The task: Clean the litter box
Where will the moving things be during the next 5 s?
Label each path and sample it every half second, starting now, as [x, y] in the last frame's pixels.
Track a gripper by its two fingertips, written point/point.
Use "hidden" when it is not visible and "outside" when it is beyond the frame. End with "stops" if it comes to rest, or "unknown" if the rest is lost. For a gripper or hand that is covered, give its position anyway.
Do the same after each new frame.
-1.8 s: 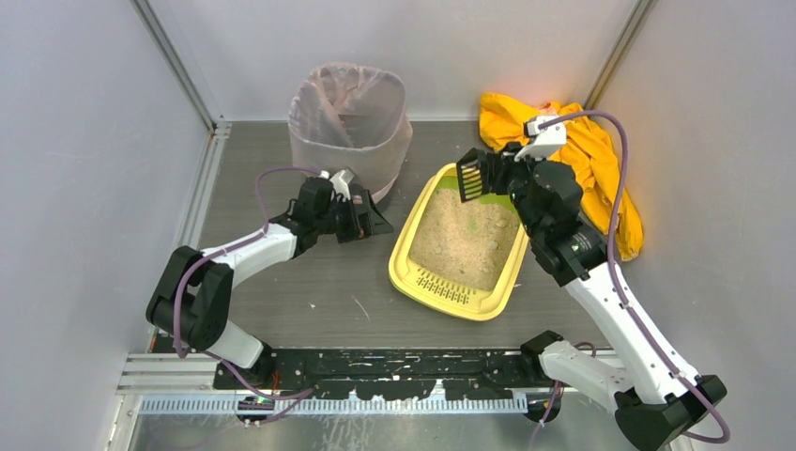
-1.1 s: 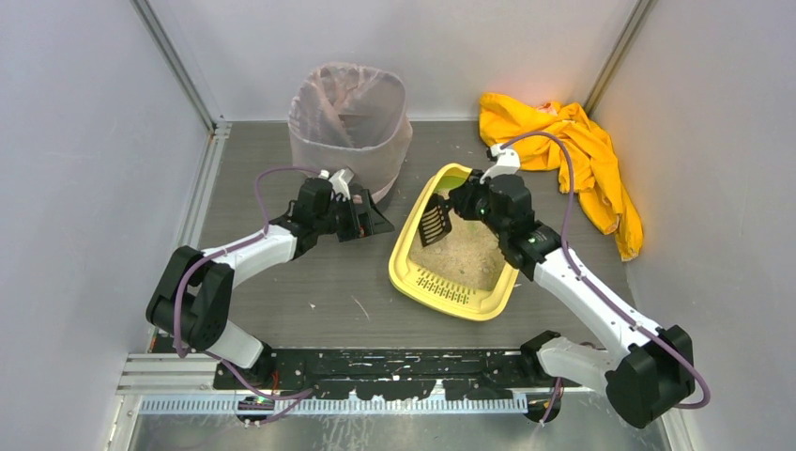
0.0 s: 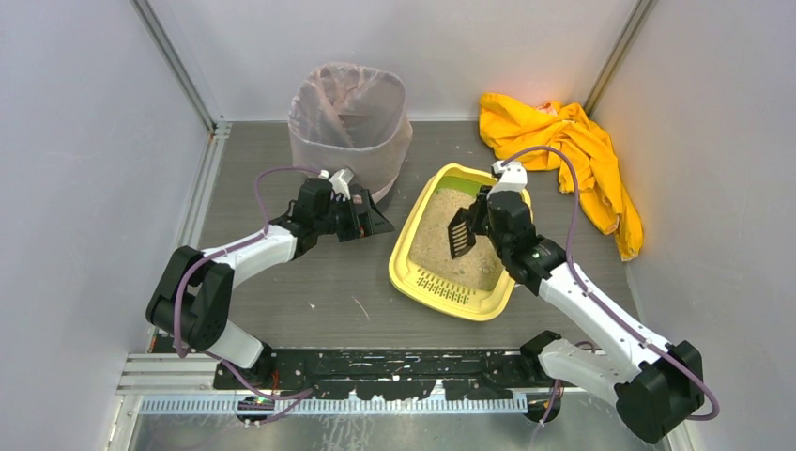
black slotted litter scoop: [465, 230] [474, 219] [473, 206] [474, 198] [480, 198] [487, 199] [476, 207] [479, 213] [480, 224] [483, 234] [481, 240]
robot's right gripper: [474, 206]/[480, 207] [483, 197]/[489, 197] [470, 181]/[476, 180] [465, 183]/[471, 182] [473, 184]/[478, 183] [486, 188]/[491, 188] [478, 195]/[484, 195] [476, 182]/[483, 182] [480, 192]/[487, 193] [490, 204]/[497, 204] [481, 212]/[488, 213]

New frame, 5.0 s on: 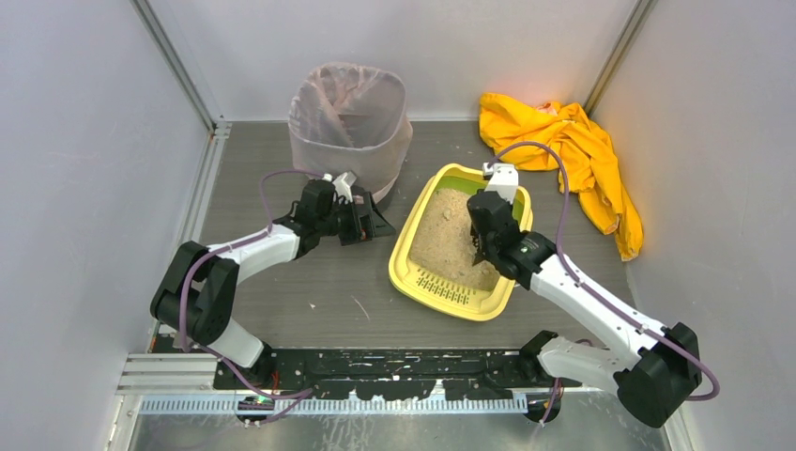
black slotted litter scoop: [481, 240] [482, 230] [475, 227] [469, 226] [468, 218] [470, 217] [469, 217] [478, 212] [487, 209] stops
small beige litter clump: [470, 250] hidden hidden hidden hidden hidden hidden hidden hidden [478, 213] [472, 219]
robot's right gripper: [481, 212]/[488, 213] [493, 206]/[499, 208] [488, 207]/[493, 209] [480, 206]/[485, 208] [493, 200]/[496, 203] [506, 197]/[508, 200] [506, 207]/[506, 209] [521, 204]/[521, 206] [530, 205]/[528, 208] stops

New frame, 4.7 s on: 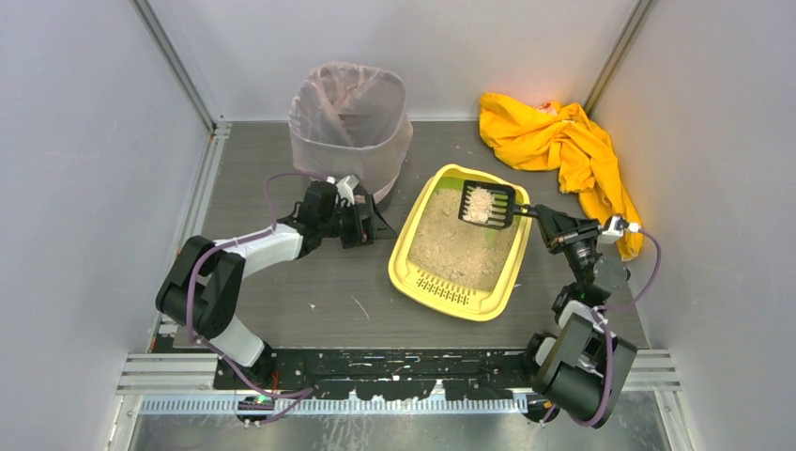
black slotted litter scoop: [496, 206] [488, 213] [481, 220] [477, 225] [480, 225] [478, 224] [485, 197] [493, 161] [453, 89] [399, 93] [365, 104]
small beige litter clump: [478, 213] [470, 221] [462, 230] [458, 236] [461, 238] [460, 238] [465, 212] [472, 178] [434, 110] [386, 119] [356, 138]
robot's right gripper: [537, 205]/[535, 208] [531, 210]/[530, 213] [521, 216]/[520, 219] [523, 219]/[522, 223] [523, 219]/[523, 222] [517, 214]/[517, 216] [521, 207]/[522, 209] [540, 161]/[540, 163] [508, 78]/[509, 82] [415, 51]/[418, 53] [362, 87]/[368, 84]

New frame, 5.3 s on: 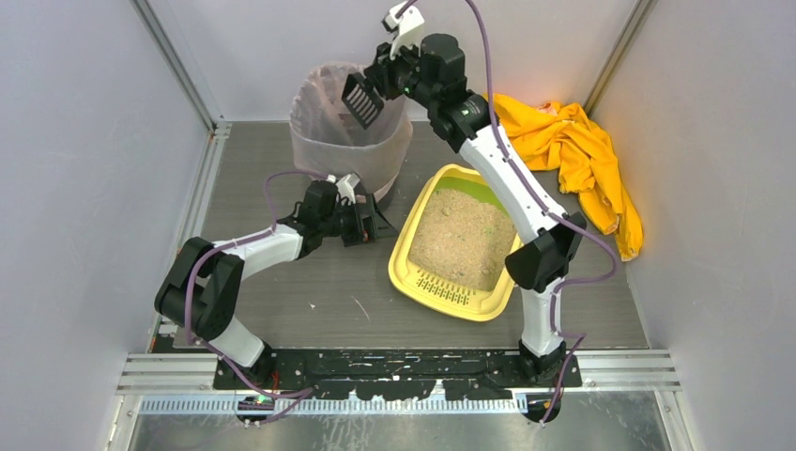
black slotted litter scoop: [367, 96] [455, 67] [504, 162] [483, 212] [480, 206] [469, 208] [458, 210] [450, 216] [462, 212] [475, 208] [482, 204]
small beige litter clump: [445, 211] [445, 211] [445, 211] [445, 211] [445, 211] hidden hidden hidden hidden hidden [470, 204]
robot's right gripper: [365, 71]/[370, 68] [472, 49]/[480, 48] [525, 148]/[533, 149] [492, 191]/[498, 192] [493, 179]/[498, 181] [483, 180]/[489, 181] [473, 193]/[478, 195] [468, 200]/[472, 202] [493, 195]/[496, 197] [515, 196]/[516, 199] [526, 194]/[526, 197]

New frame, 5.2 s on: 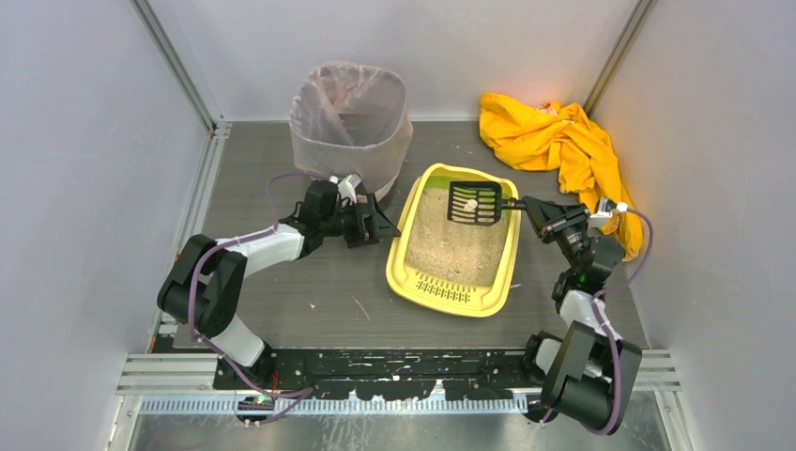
black slotted litter scoop: [485, 203] [480, 213] [484, 196] [479, 160] [438, 112] [388, 93] [366, 107] [359, 115] [410, 99] [467, 145] [465, 225]
small beige litter clump: [470, 204] [461, 218] [466, 201] [460, 166] [420, 125] [375, 116] [359, 128] hidden hidden hidden hidden
robot's right gripper: [526, 197]/[525, 199] [518, 205]/[518, 207] [523, 198]/[522, 201] [534, 155]/[533, 158] [488, 86]/[488, 89] [415, 62]/[417, 64] [372, 79]/[378, 78] [360, 90]/[366, 87] [428, 38]/[432, 38] [503, 130]/[508, 131] [480, 210]/[485, 212]

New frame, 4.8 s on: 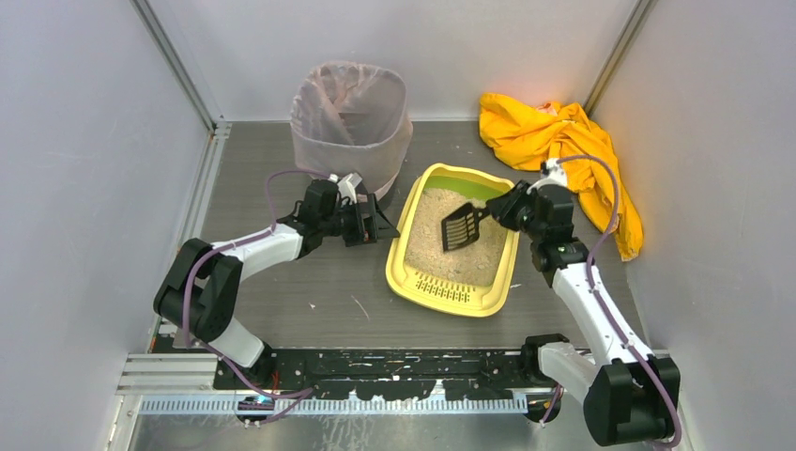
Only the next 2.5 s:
black slotted litter scoop: [469, 223] [458, 229] [461, 218] [442, 234] [437, 238] [444, 242]
robot's right gripper: [488, 201]/[493, 203] [475, 208]/[480, 210] [480, 197]/[486, 198] [450, 210]/[455, 211] [443, 210]/[468, 213] [489, 188]/[525, 197]

